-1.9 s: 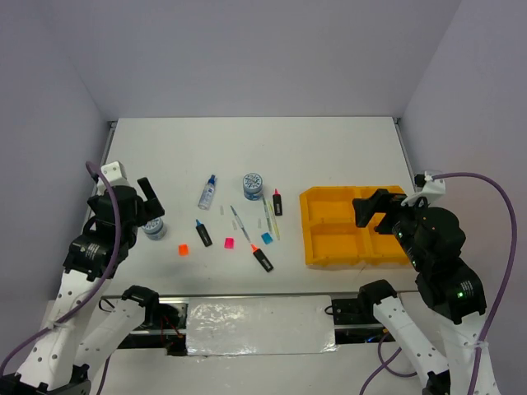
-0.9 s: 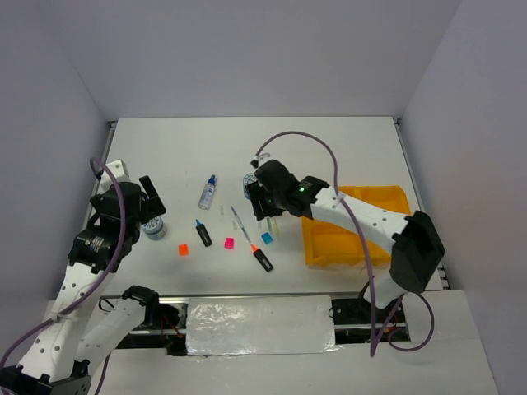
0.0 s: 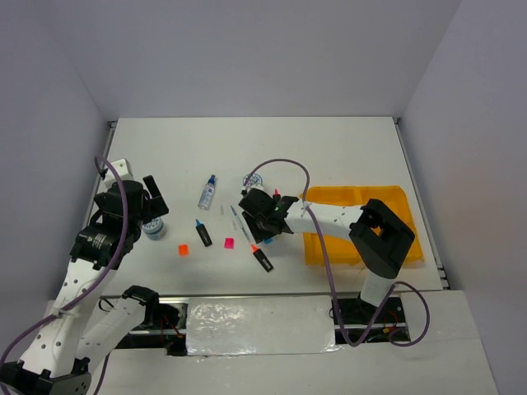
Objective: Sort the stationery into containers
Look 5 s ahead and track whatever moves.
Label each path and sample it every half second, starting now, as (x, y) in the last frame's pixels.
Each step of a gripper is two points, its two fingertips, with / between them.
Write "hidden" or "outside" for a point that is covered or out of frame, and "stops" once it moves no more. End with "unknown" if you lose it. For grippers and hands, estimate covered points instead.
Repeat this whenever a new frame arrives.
black highlighter with blue tip: (203, 233) (203, 233) (203, 233) (203, 233) (203, 233) (203, 233) (203, 234) (208, 242) (244, 227) (263, 241) (267, 246)
blue highlighter cap: (267, 238) (267, 238) (267, 238) hidden hidden hidden hidden hidden (288, 202) (285, 205) (284, 212)
robot's left gripper: (128, 210)/(158, 199) (131, 209)/(162, 199) (132, 209)/(162, 199) (139, 209)/(168, 197) (194, 230)/(217, 223) (193, 237)/(214, 229) (195, 236)/(211, 229) (202, 236)/(210, 232) (236, 226)/(244, 226) (271, 239)/(271, 246) (269, 243)/(268, 252)
robot's right gripper: (258, 238)/(269, 232) (259, 240)/(269, 235) (260, 240)/(267, 237) (260, 227)/(268, 224) (275, 213)/(283, 210) (283, 218)/(291, 215) (285, 220)/(293, 217) (285, 221)/(293, 218) (281, 211)/(287, 207) (280, 202)/(283, 194) (281, 218)/(282, 208)

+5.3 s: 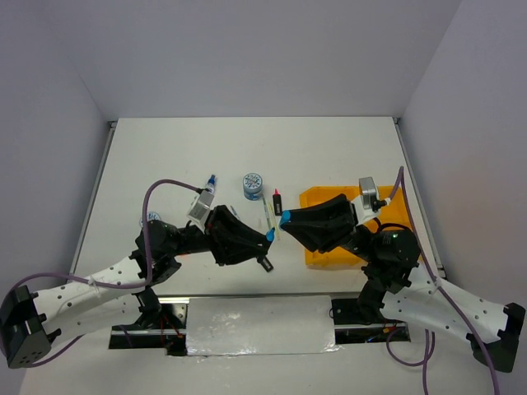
black highlighter with blue tip: (265, 245) (263, 241) (261, 236) (259, 231) (256, 226) (254, 222) (252, 217) (250, 212) (249, 214) (247, 217) (246, 220)
blue highlighter cap: (285, 217) (281, 214) (278, 210) (275, 207) (271, 203) (268, 199) (264, 196) (261, 192) (259, 195) (258, 198) (256, 202)
robot's left gripper: (268, 240)/(266, 249) (268, 240)/(267, 249) (268, 243)/(266, 252) (267, 244)/(265, 253) (265, 235)/(264, 245) (255, 211)/(258, 220) (252, 204)/(258, 212) (251, 204)/(258, 212) (250, 208)/(260, 242) (264, 238)/(265, 266) (266, 240)/(266, 262)
robot's right gripper: (281, 221)/(281, 212) (276, 223)/(276, 213) (272, 231)/(271, 221) (271, 236)/(269, 226) (273, 245)/(268, 223) (270, 212)/(277, 195) (243, 205)/(257, 196) (247, 200)/(252, 198) (246, 220)/(248, 214) (247, 242)/(246, 234) (244, 239)/(243, 231)

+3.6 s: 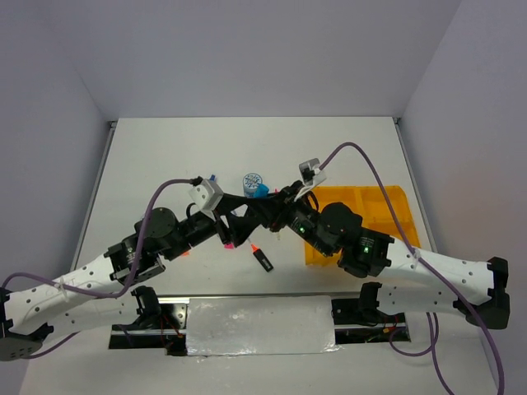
black highlighter with blue tip: (249, 211) (248, 215) (247, 218) (246, 221) (245, 224) (244, 227) (243, 230) (242, 233) (240, 236) (239, 239) (238, 242)
blue highlighter cap: (260, 192) (259, 195) (257, 199) (256, 202) (254, 206) (253, 210) (252, 213) (250, 217) (249, 220) (247, 224) (246, 227)
robot's left gripper: (247, 198)/(263, 217) (249, 216)/(254, 253) (266, 244)/(267, 265) (264, 238)/(265, 260) (263, 246)/(263, 249) (256, 245)/(256, 250) (263, 248)/(263, 253) (266, 249)/(266, 254) (266, 251)/(266, 256) (266, 248)/(266, 253) (258, 246)/(259, 251)
robot's right gripper: (246, 199)/(251, 197) (248, 232)/(248, 225) (246, 240)/(245, 233) (244, 239)/(243, 231) (244, 238)/(243, 230) (249, 247)/(245, 216) (265, 238)/(266, 197) (253, 225)/(254, 200) (250, 233)/(249, 212) (249, 229)/(248, 223) (243, 234)/(243, 228)

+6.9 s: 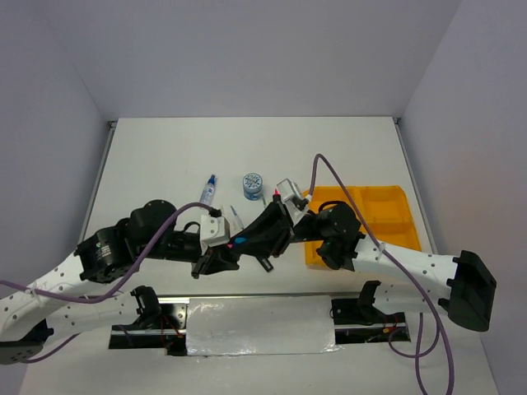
black highlighter with blue tip: (234, 253) (225, 253) (238, 245) (249, 250) (295, 220) (327, 202) (334, 208) (330, 211) hidden (330, 211) (330, 211)
blue highlighter cap: (240, 241) (232, 239) (242, 228) (245, 232) hidden hidden hidden (343, 207) hidden hidden hidden
robot's left gripper: (239, 260)/(240, 265) (227, 260)/(228, 264) (243, 253)/(243, 257) (246, 213)/(249, 234) (206, 176)/(229, 193) (184, 208)/(212, 217) (181, 213)/(210, 222) (172, 213)/(203, 217) (166, 212)/(197, 215) (170, 213)/(201, 217) (171, 212)/(202, 216)
robot's right gripper: (227, 251)/(226, 245) (221, 249)/(220, 244) (228, 239)/(227, 233) (235, 234)/(235, 229) (273, 199)/(276, 197) (346, 179)/(349, 183) (340, 183)/(352, 195) (318, 173)/(337, 183) (271, 192)/(288, 191) (273, 201)/(285, 199) (275, 202)/(284, 201)

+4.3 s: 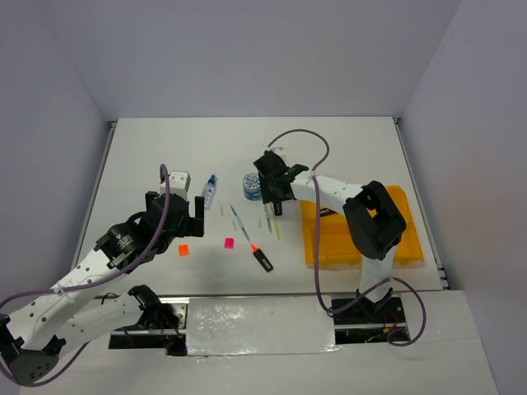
black highlighter with pink tip: (278, 202) (280, 202) (283, 202) (288, 194) (293, 208) (295, 222) (285, 231) (254, 253) (236, 253) (235, 250) (235, 247)
pink highlighter cap: (229, 243) (229, 243) (229, 243) (229, 243) (229, 243) hidden hidden (233, 209) (227, 217) (227, 221) (227, 223)
robot's left gripper: (170, 214)/(201, 217) (171, 212)/(202, 216) (172, 212)/(202, 217) (196, 227)/(224, 229) (216, 239)/(235, 241) (221, 243)/(233, 244) (225, 241)/(233, 242) (229, 206)/(234, 209) (229, 215)/(229, 223) (230, 221)/(230, 230) (232, 222)/(231, 230)
robot's right gripper: (269, 199)/(284, 197) (274, 201)/(285, 199) (277, 203)/(285, 202) (283, 187)/(291, 186) (293, 215)/(301, 213) (292, 224)/(300, 221) (288, 232)/(294, 228) (254, 260)/(257, 255) (231, 256)/(232, 249) (234, 253)/(235, 244) (232, 251)/(233, 242)

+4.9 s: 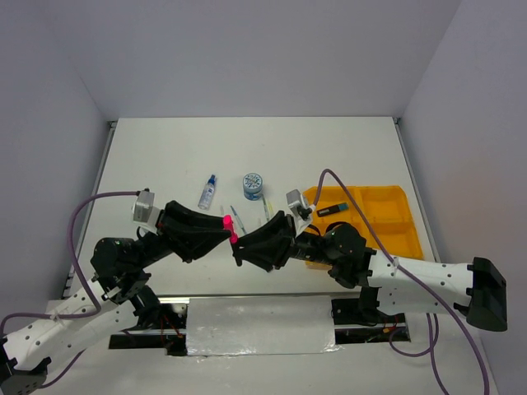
black highlighter with pink tip: (236, 248) (232, 244) (226, 240) (226, 236) (224, 228) (222, 221) (219, 214) (219, 214) (221, 219) (225, 223) (225, 221)
pink highlighter cap: (227, 223) (228, 225) (223, 221) (221, 220) (218, 214) (214, 206) (210, 199) (209, 199) (211, 203) (217, 208) (217, 206)
robot's left gripper: (231, 221)/(231, 230) (232, 223)/(231, 232) (227, 220)/(227, 229) (224, 212)/(227, 238) (202, 185)/(218, 205) (213, 193)/(230, 204) (223, 201)/(228, 203) (223, 201)/(227, 204) (232, 206)/(234, 211) (238, 211)/(240, 217) (231, 189)/(245, 214)
robot's right gripper: (233, 251)/(233, 242) (229, 247)/(230, 238) (223, 242)/(224, 232) (222, 240)/(224, 230) (219, 231)/(224, 222) (216, 225)/(222, 216) (215, 221)/(221, 212) (213, 222)/(222, 210) (229, 233)/(232, 213) (221, 241)/(220, 236) (219, 238)/(219, 233)

